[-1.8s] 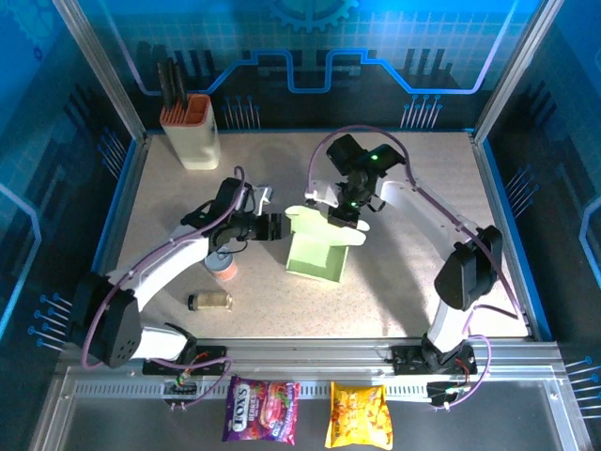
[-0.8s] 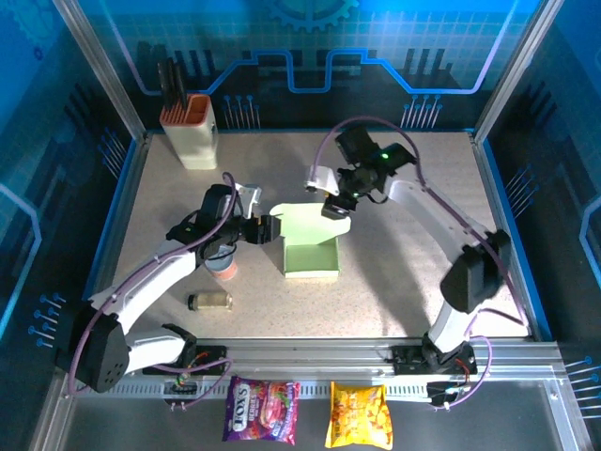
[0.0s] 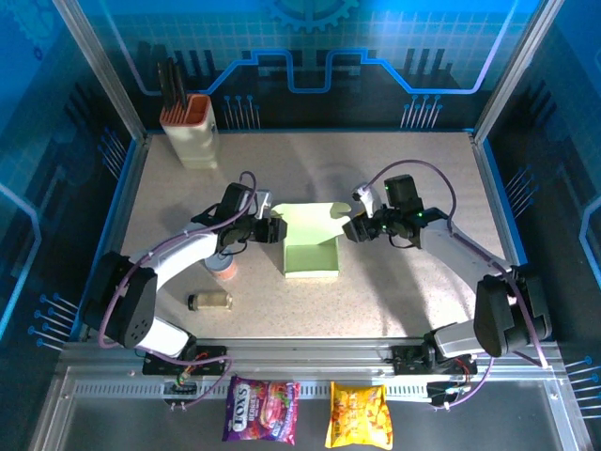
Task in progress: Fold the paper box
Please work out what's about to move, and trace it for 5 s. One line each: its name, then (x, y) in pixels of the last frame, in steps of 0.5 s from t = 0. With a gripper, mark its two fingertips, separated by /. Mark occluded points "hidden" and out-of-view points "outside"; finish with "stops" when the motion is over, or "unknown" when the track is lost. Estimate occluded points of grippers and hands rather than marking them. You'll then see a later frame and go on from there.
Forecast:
light green paper box: (311, 240) (311, 239) (312, 237) (313, 236) (314, 234) (313, 234) (313, 235) (313, 236) (315, 235) (313, 235) (313, 227)
robot's left gripper: (267, 228)/(284, 230) (272, 223)/(285, 225) (276, 222)/(281, 223) (276, 221)/(282, 222) (281, 223)/(286, 223) (277, 215)/(285, 217) (281, 216)/(285, 216) (281, 217)/(285, 217) (284, 218)/(285, 218) (282, 217)/(284, 218) (280, 213)/(282, 214)
robot's right gripper: (344, 227)/(356, 219) (342, 223)/(350, 218) (345, 224)/(347, 222) (346, 223)/(347, 223) (346, 222)/(347, 222) (345, 222)/(346, 222) (345, 223)/(345, 222) (344, 223)/(344, 223) (343, 220)/(346, 218) (342, 219)/(343, 219) (337, 215)/(338, 214)

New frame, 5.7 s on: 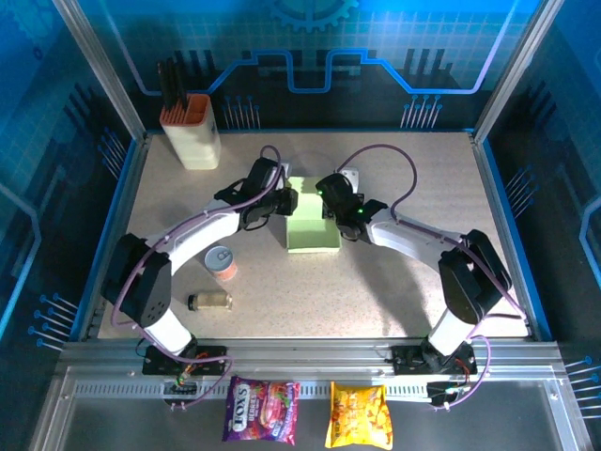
light green paper box: (313, 216) (314, 211) (313, 208) (312, 209) (311, 219) (310, 231) (308, 235) (308, 237) (308, 239) stops
robot's left gripper: (286, 198)/(293, 199) (288, 195)/(297, 197) (290, 191)/(298, 192) (289, 202)/(297, 203) (288, 214)/(296, 215) (284, 225)/(296, 227) (275, 230)/(288, 233) (290, 211)/(304, 213) (303, 226)/(317, 228) (298, 240)/(312, 241) (298, 245)/(311, 246)
robot's right gripper: (339, 199)/(340, 199) (338, 195)/(338, 195) (339, 194)/(339, 194) (338, 203)/(339, 203) (338, 211)/(338, 211) (337, 222)/(337, 222) (337, 229)/(338, 229) (336, 230)/(337, 230) (335, 236)/(339, 236) (344, 254)/(351, 252) (349, 248)/(358, 247)

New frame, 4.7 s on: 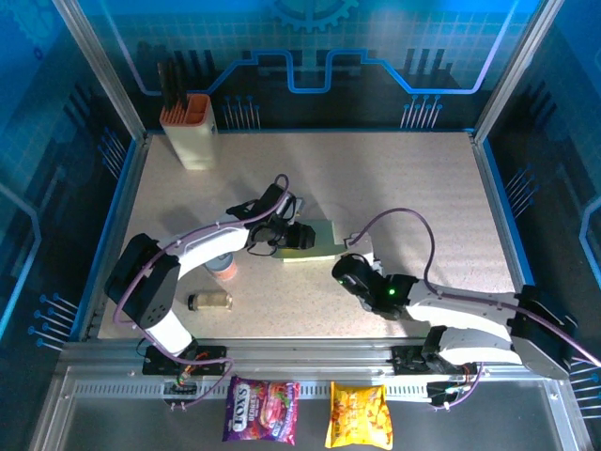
light green paper box: (309, 241) (308, 243) (308, 244) (307, 244) (306, 244) (305, 245) (299, 259) stops
robot's left gripper: (298, 241)/(312, 242) (297, 249)/(311, 249) (296, 239)/(310, 240) (278, 234)/(294, 234) (279, 248)/(290, 247) (280, 248)/(287, 248) (271, 268)/(279, 266) (264, 259)/(278, 258) (285, 223)/(297, 230) (287, 233)/(294, 244) (291, 233)/(294, 238)
robot's right gripper: (349, 255)/(357, 253) (346, 241)/(354, 240) (332, 237)/(344, 234) (331, 242)/(343, 241) (327, 247)/(336, 247) (328, 246)/(333, 247) (322, 258)/(326, 258) (322, 258)/(331, 256) (333, 237)/(344, 233) (337, 235)/(348, 227) (334, 236)/(346, 227)

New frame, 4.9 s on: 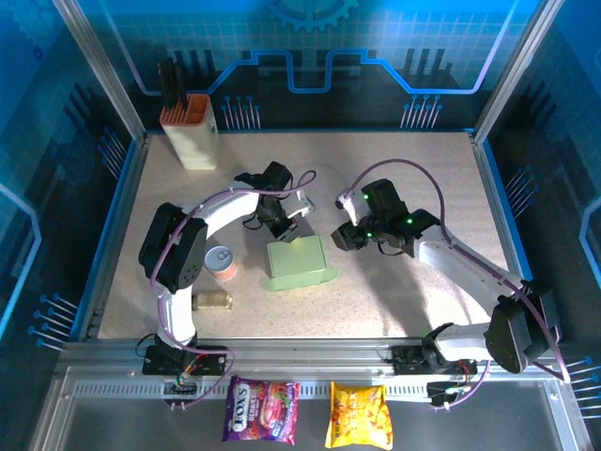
robot's right gripper: (335, 236)/(346, 227) (333, 237)/(344, 228) (319, 249)/(328, 233) (305, 284)/(304, 256) (301, 277)/(296, 248) (298, 272)/(292, 246) (299, 273)/(292, 248) (301, 267)/(293, 245) (301, 270)/(292, 246) (304, 265)/(295, 242) (307, 268)/(299, 243)

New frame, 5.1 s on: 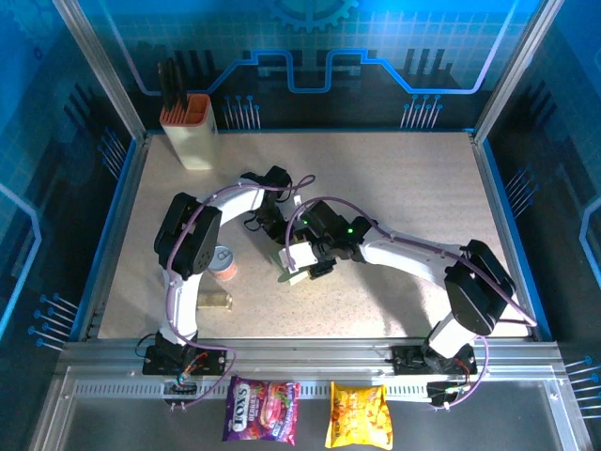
light green paper box: (303, 256) (306, 261) (307, 262) (306, 268) (305, 275) (306, 279) (309, 277) (311, 276) stops
robot's left gripper: (285, 240)/(286, 242) (284, 239)/(287, 242) (286, 215)/(291, 220) (282, 224)/(290, 229) (279, 233)/(291, 238) (262, 265)/(282, 262) (275, 277)/(290, 270) (282, 258)/(297, 255) (288, 237)/(301, 243) (296, 241)/(302, 247) (295, 245)/(298, 248)
robot's right gripper: (309, 268)/(300, 243) (307, 266)/(304, 238) (313, 256)/(317, 247) (319, 266)/(324, 262) (312, 274)/(322, 271) (317, 255)/(334, 251) (321, 268)/(334, 267) (332, 271)/(345, 270) (341, 258)/(355, 252) (345, 255)/(358, 250) (345, 254)/(357, 248)

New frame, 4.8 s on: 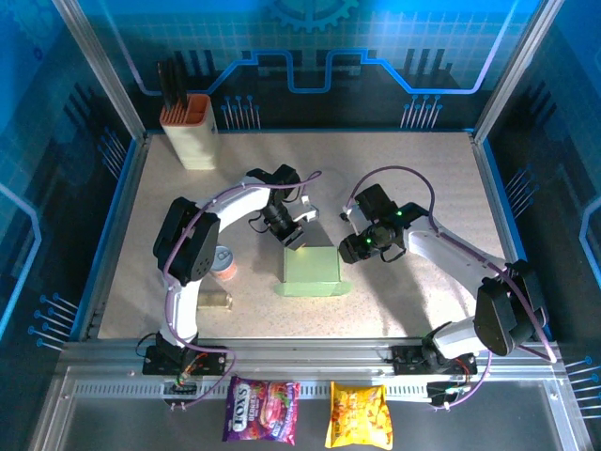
robot's right gripper: (345, 255)/(358, 249) (339, 253)/(350, 246) (319, 296)/(323, 265) (320, 292)/(317, 260) (322, 288)/(318, 256) (323, 287)/(320, 255) (323, 293)/(318, 260) (322, 301)/(314, 266) (320, 294)/(312, 262) (319, 292)/(311, 263) (323, 286)/(320, 255)

